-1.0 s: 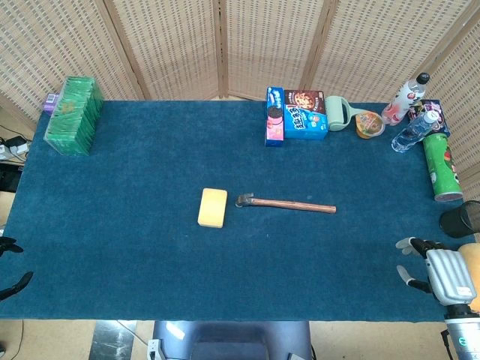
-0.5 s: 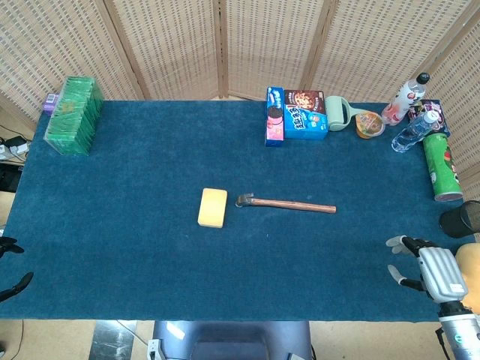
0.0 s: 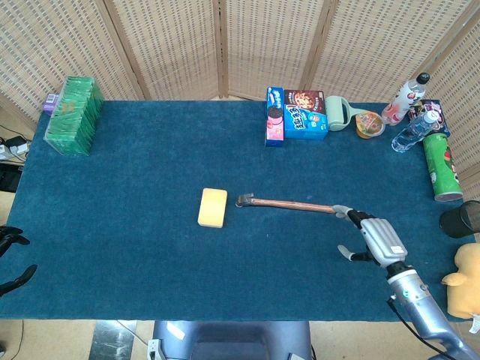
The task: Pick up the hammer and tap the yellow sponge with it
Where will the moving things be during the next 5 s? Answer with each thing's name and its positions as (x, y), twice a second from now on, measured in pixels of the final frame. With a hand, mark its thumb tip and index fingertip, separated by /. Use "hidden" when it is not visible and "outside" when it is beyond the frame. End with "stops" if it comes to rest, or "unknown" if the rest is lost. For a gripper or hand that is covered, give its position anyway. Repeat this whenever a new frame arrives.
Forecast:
claw hammer with wooden handle: (285, 204) (285, 204) (285, 204) (285, 204) (285, 205) (285, 208) (281, 209) (266, 211) (263, 218) (271, 217) (258, 218)
left robot hand: (36, 265)/(30, 242) (34, 259)/(27, 237) (27, 257)/(21, 234) (20, 255)/(13, 233) (16, 255)/(7, 232) outside outside outside outside outside outside
right robot hand: (338, 247)/(333, 208) (306, 233)/(301, 194) (296, 221)/(291, 190) (289, 217)/(284, 194) (282, 215)/(279, 197) (274, 213)/(276, 201) (263, 212)/(269, 203) (249, 212)/(259, 205) (246, 220)/(256, 211) (252, 218)/(260, 210) (244, 220)/(253, 211)

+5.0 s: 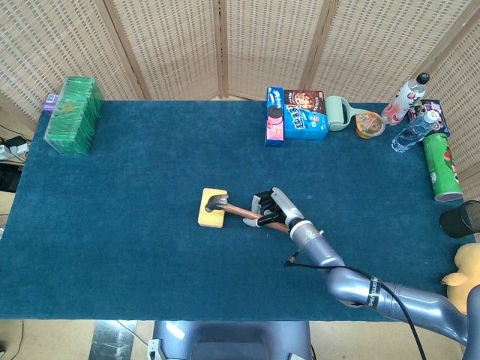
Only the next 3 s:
claw hammer with wooden handle: (258, 218) (266, 223) (277, 216) (301, 217) (315, 220) stops
left robot hand: outside outside (2, 269)/(0, 246) (11, 268)/(4, 245) (15, 268)/(6, 245) stops
right robot hand: (244, 220)/(253, 211) (249, 226)/(257, 217) (258, 217)/(268, 209) (281, 218)/(291, 209) (296, 221)/(301, 211) (300, 219)/(301, 187) (319, 213)/(321, 201)

